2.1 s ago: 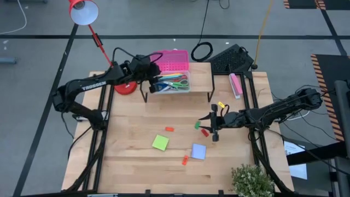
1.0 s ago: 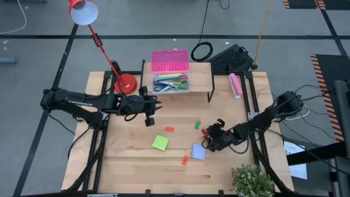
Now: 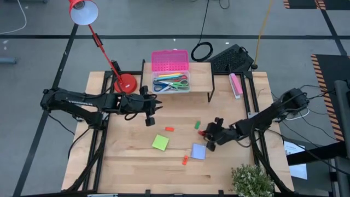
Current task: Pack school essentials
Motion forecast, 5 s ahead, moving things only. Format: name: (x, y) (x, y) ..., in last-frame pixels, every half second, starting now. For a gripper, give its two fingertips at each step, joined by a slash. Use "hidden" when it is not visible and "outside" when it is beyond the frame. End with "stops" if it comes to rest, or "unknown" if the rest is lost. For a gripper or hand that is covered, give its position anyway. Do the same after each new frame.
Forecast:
red eraser: (202, 134) (192, 119) (185, 90) (182, 82) (180, 80) stops
robot's left gripper: (162, 103)/(163, 106) (163, 104)/(164, 111) (162, 101)/(164, 109) (162, 101)/(164, 109) (162, 101)/(164, 109) (163, 106)/(164, 115) (162, 124)/(163, 132) (167, 125)/(168, 135) (169, 127)/(169, 134) (169, 129)/(169, 131) (170, 125)/(170, 128)
robot's right gripper: (202, 135)/(202, 133) (193, 123)/(193, 121) (187, 88)/(187, 86) (178, 79)/(178, 77) (179, 77)/(179, 73) (182, 86)/(183, 79) (196, 124)/(195, 117) (200, 137)/(200, 129) stops

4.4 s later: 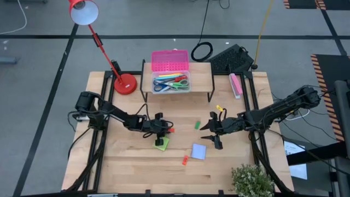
orange eraser: (170, 130) (170, 126) (171, 123) (174, 111) (176, 93) (175, 78) (176, 73) stops
robot's left gripper: (169, 129)/(169, 132) (170, 126)/(170, 129) (171, 121)/(171, 124) (174, 110)/(175, 114) (176, 91)/(176, 95) (174, 74)/(175, 77) (175, 73)/(176, 76) (174, 72)/(174, 75) (174, 72)/(175, 75) (173, 70)/(175, 76) (169, 93)/(170, 100)
robot's right gripper: (201, 137)/(200, 130) (201, 137)/(200, 130) (201, 137)/(200, 130) (201, 137)/(200, 130) (201, 137)/(200, 130) (201, 137)/(200, 130) (201, 137)/(200, 130) (201, 137)/(200, 130) (201, 137)/(200, 130) (201, 137)/(200, 130) (199, 129)/(196, 123)

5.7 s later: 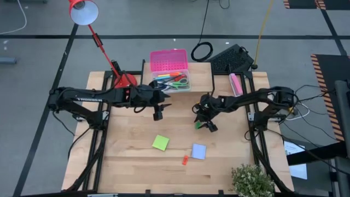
green eraser: (197, 125) (197, 125) (196, 127) (191, 118) (183, 95) (181, 85) (180, 79) stops
robot's left gripper: (170, 97)/(171, 104) (171, 97)/(172, 104) (171, 99)/(172, 106) (170, 99)/(170, 107) (165, 100)/(166, 107) (161, 102)/(162, 109) (161, 103)/(162, 111) (161, 106)/(162, 114) (161, 123)/(162, 130) (168, 138)/(169, 145) (182, 154)/(183, 162)
robot's right gripper: (197, 128)/(194, 122) (198, 128)/(195, 124) (196, 128)/(195, 125) (192, 121)/(191, 118) (182, 97)/(183, 94) (177, 81)/(177, 77) (179, 76)/(180, 72) (181, 80)/(182, 74) (193, 114)/(192, 108) (198, 136)/(196, 130) (201, 136)/(199, 130)

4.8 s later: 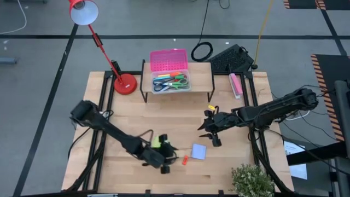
orange eraser with dark print: (185, 160) (185, 160) (185, 161) hidden hidden (182, 161) (181, 161) (176, 116) (172, 80) (173, 78) (173, 76)
robot's left gripper: (178, 150)/(178, 157) (185, 154)/(188, 165) (184, 154)/(188, 163) (185, 158)/(186, 163) (181, 155)/(182, 160) (181, 153)/(183, 162) (182, 157)/(182, 160) (183, 134)/(183, 135) (174, 77)/(174, 77) (173, 72)/(174, 73) (173, 70)/(173, 71)

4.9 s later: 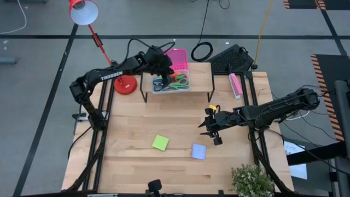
green sticky note pad: (160, 143) (160, 143) (160, 143) (160, 143) (160, 143) (161, 143) (164, 144) (164, 143) (164, 139) (163, 131) (165, 113)
robot's left gripper: (173, 71)/(173, 73) (169, 77)/(170, 79) (158, 124)/(158, 127) (153, 137)/(152, 145) (152, 135)/(151, 141) (155, 137)/(155, 141) (158, 137)/(158, 142) (157, 137)/(157, 141) (161, 136)/(161, 144) (164, 129)/(166, 138) (166, 126)/(166, 127)
robot's right gripper: (200, 134)/(198, 128) (199, 134)/(198, 128) (197, 135)/(196, 129) (187, 138)/(186, 132) (172, 146)/(170, 140) (168, 150)/(164, 142) (168, 146)/(165, 142) (168, 146)/(166, 145) (166, 137)/(166, 136) (167, 133)/(167, 133) (174, 128)/(174, 123)

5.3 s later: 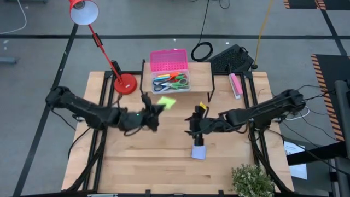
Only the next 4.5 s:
green sticky note pad: (166, 103) (162, 76) (162, 79) (162, 79) (161, 81) (161, 83) stops
robot's left gripper: (166, 106)/(166, 106) (162, 76)/(162, 77) (163, 79)/(164, 80) (162, 79)/(162, 81) (162, 78)/(163, 83) (165, 82)/(167, 89) (159, 72)/(160, 74) (163, 84)/(163, 84) (164, 89)/(164, 89) (170, 96)/(170, 97)
robot's right gripper: (184, 130)/(184, 120) (194, 128)/(195, 118) (197, 126)/(198, 117) (196, 126)/(197, 117) (196, 127)/(197, 117) (200, 135)/(201, 125) (205, 145)/(204, 135) (206, 145)/(205, 135) (206, 145)/(205, 135) (208, 147)/(207, 137)

